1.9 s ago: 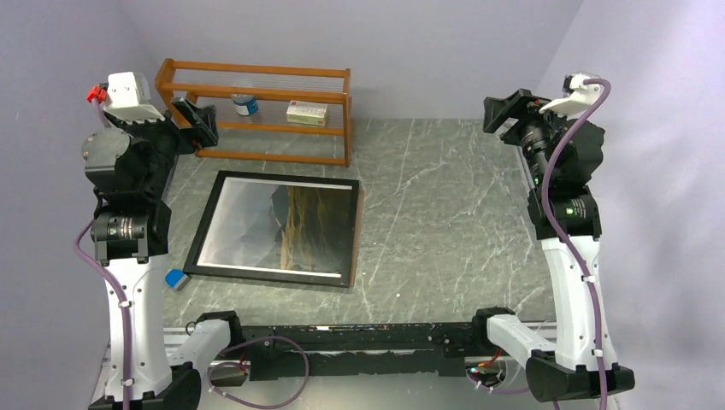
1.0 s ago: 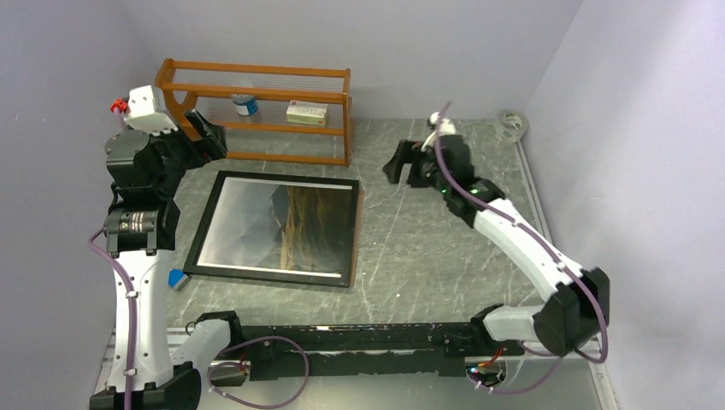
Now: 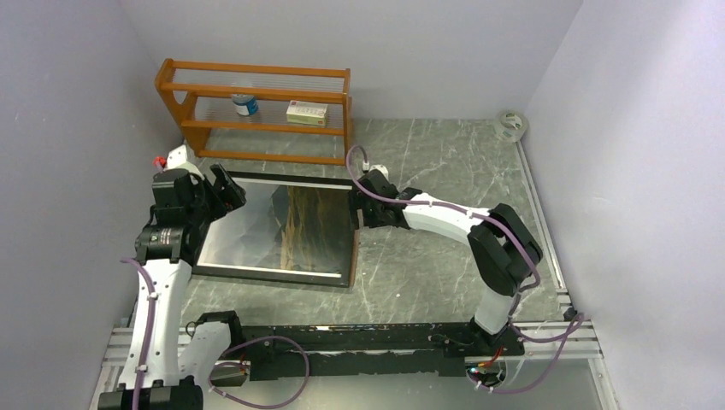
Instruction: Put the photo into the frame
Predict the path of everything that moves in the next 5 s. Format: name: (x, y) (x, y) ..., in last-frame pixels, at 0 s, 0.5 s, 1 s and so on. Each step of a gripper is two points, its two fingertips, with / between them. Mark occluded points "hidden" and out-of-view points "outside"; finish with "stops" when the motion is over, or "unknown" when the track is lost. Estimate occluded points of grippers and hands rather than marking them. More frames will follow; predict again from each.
wooden picture frame with black front: (275, 229) (279, 228) (287, 231) (304, 240) (308, 242) (308, 242) (308, 242) (309, 238) (312, 227) (308, 217) (303, 212)
landscape photo print: (275, 229) (277, 228) (285, 231) (303, 239) (307, 241) stops
brown backing board: (281, 231) (281, 231) (287, 234) (304, 242) stops
clear plastic sheet: (275, 229) (277, 228) (285, 231) (303, 239) (307, 241) stops
robot's left gripper: (213, 205)/(242, 190) (222, 224)/(248, 208) (222, 226)/(248, 209) (224, 229)/(249, 211) (209, 222)/(236, 202) (194, 209)/(223, 187) (198, 212)/(227, 190) (196, 224)/(224, 199) (218, 256)/(240, 228) (255, 244)/(268, 224) (262, 219)/(264, 213)
robot's right gripper: (354, 223)/(381, 220) (344, 229)/(369, 224) (357, 227)/(365, 226) (374, 233)/(382, 232) (349, 241)/(371, 228) (310, 295)/(317, 275) (310, 299)/(311, 291) (298, 288)/(300, 280) (300, 261)/(303, 255) (294, 252)/(297, 246) (289, 249)/(302, 230)

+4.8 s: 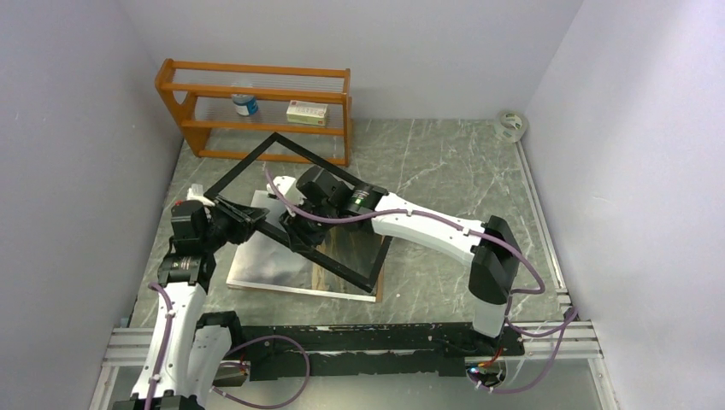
wooden picture frame with black front: (304, 212) (301, 211) (298, 210) (303, 197) (345, 177) (414, 163) (436, 175) (439, 160) (443, 166) (445, 175) (445, 184)
robot's left gripper: (264, 215)/(266, 210) (255, 216)/(257, 209) (253, 219)/(256, 206) (237, 195)/(250, 164) (224, 158)/(244, 138) (235, 146)/(255, 130) (239, 146)/(259, 130) (241, 147)/(261, 131) (244, 152)/(263, 135) (249, 186)/(269, 168) (251, 210)/(272, 191)
robot's right gripper: (293, 248)/(298, 240) (292, 243)/(306, 221) (296, 229)/(298, 220) (310, 199)/(314, 191) (393, 155)/(400, 149) (417, 162)/(424, 158) (440, 177)/(447, 173) (441, 145)/(449, 144) (465, 145)/(470, 147) (476, 157)/(479, 160) (481, 176)/(491, 182)

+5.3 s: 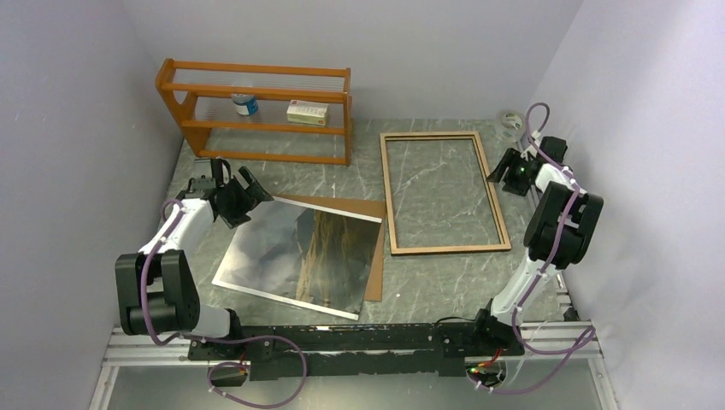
landscape photo print: (300, 255) (300, 255) (300, 255) (300, 255) (299, 254) (299, 256) (298, 254) (297, 251) (302, 227) (316, 225) (332, 229)
clear plastic sheet: (300, 255) (300, 255) (300, 255) (300, 255) (299, 254) (299, 256) (301, 255) (301, 252) (306, 228) (318, 225) (332, 229)
robot's left gripper: (250, 217)/(271, 198) (251, 223)/(271, 205) (259, 233)/(276, 216) (264, 245)/(278, 232) (268, 250)/(279, 238) (272, 254)/(281, 242) (273, 255)/(281, 243) (272, 255)/(281, 242) (247, 244)/(269, 223) (242, 232)/(264, 212) (246, 231)/(267, 211)
robot's right gripper: (487, 179)/(502, 188) (430, 176)/(446, 187) (381, 261)/(392, 266) (365, 300)/(378, 305) (353, 295)/(367, 302) (350, 296)/(361, 307) (353, 281)/(357, 285) (355, 276)/(355, 276) (355, 242)/(355, 242) (391, 215)/(391, 215) (394, 206)/(394, 206)

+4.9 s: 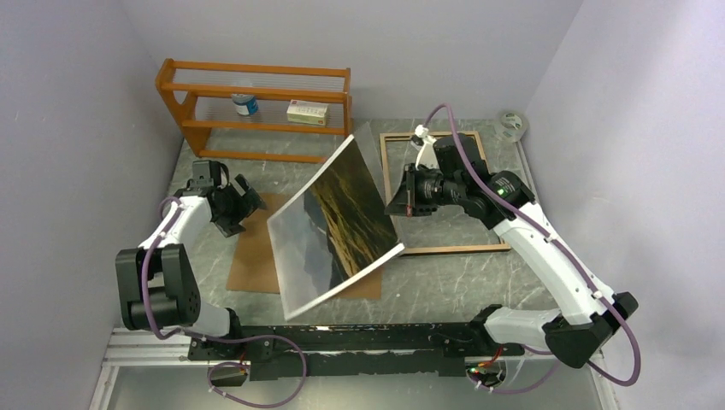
landscape photo print: (330, 228) (341, 234) (340, 242) (341, 244) (342, 247) (341, 248) (337, 247) (306, 247) (295, 247) (297, 252) (298, 253)
clear plastic sheet: (330, 228) (341, 233) (341, 240) (341, 242) (342, 244) (342, 245) (339, 238) (323, 229) (329, 216) (376, 178) (405, 133)
robot's left gripper: (245, 228)/(267, 208) (250, 234)/(270, 213) (263, 245)/(278, 225) (261, 245)/(277, 225) (257, 244)/(274, 225) (258, 240)/(275, 222) (252, 213)/(270, 195) (259, 235)/(273, 219) (244, 240)/(258, 225) (246, 239)/(260, 225) (246, 206)/(265, 183)
robot's right gripper: (388, 210)/(388, 210) (398, 190)/(398, 190) (400, 199)/(400, 199) (416, 196)/(424, 202) (414, 176)/(427, 186) (399, 186)/(409, 196) (398, 189)/(398, 189) (381, 189)/(381, 189) (394, 174)/(394, 174) (443, 130)/(443, 130) (464, 99)/(464, 99)

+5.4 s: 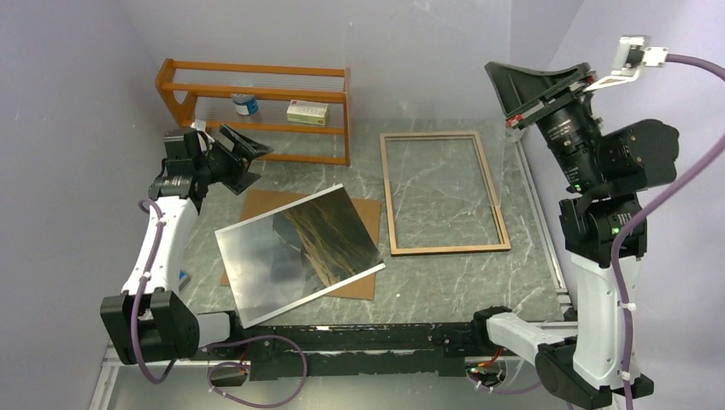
clear plastic sheet: (428, 93) (428, 75) (429, 62) (432, 63) (439, 63) (444, 74) (412, 88) (381, 102) (352, 120) (320, 147) (318, 147)
robot's left gripper: (260, 174)/(271, 149) (308, 142)/(311, 118) (376, 135)/(374, 116) (380, 139)/(370, 114) (372, 140)/(359, 114) (381, 111)/(369, 95) (352, 91)/(352, 91) (337, 89)/(337, 89) (346, 121)/(346, 121) (325, 129)/(325, 129) (323, 122)/(323, 122)
robot's right gripper: (491, 62)/(492, 62) (508, 18)/(508, 18) (508, 32)/(508, 32) (510, 35)/(510, 35) (519, 32)/(519, 32) (531, 45)/(531, 45) (517, 66)/(515, 69) (505, 107)/(505, 136) (431, 172)/(450, 191) (389, 196)/(404, 204) (381, 212)/(388, 214)

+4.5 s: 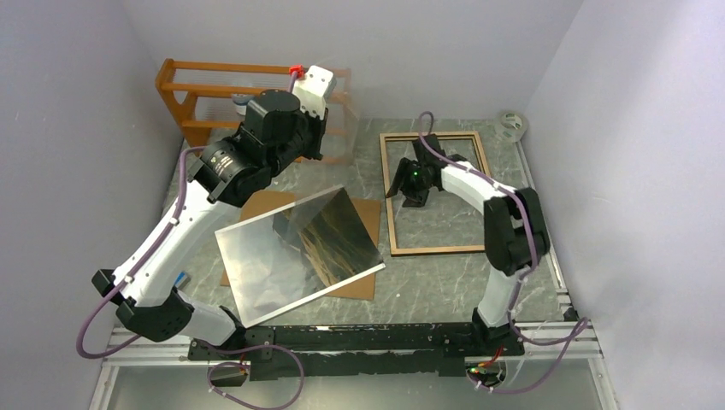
wooden picture frame with black front: (444, 193) (433, 198) (423, 202) stops
landscape photo print: (298, 253) (290, 254) (281, 255) (275, 255) stops
brown backing board: (304, 243) (298, 245) (290, 246) stops
clear plastic sheet: (319, 147) (318, 147) (318, 149) (326, 148) (335, 133) (340, 112) (341, 100) (340, 97) (341, 102) (358, 142) (406, 197)
robot's left gripper: (324, 129)/(324, 129) (323, 122)/(323, 122) (326, 128)/(326, 128) (324, 131)/(324, 131) (325, 122)/(325, 122) (310, 105)/(310, 105) (306, 100)/(306, 100) (295, 101)/(295, 101) (296, 97)/(296, 99) (262, 113)/(288, 124) (269, 146)/(294, 149)
robot's right gripper: (388, 196)/(403, 204) (381, 212)/(388, 214) (360, 221)/(367, 223) (392, 178)/(414, 189) (420, 120)/(443, 126) (414, 115)/(434, 111) (412, 116)/(430, 104) (413, 129)/(417, 114) (411, 122)/(411, 122) (416, 151)/(416, 151) (434, 189)/(434, 189)

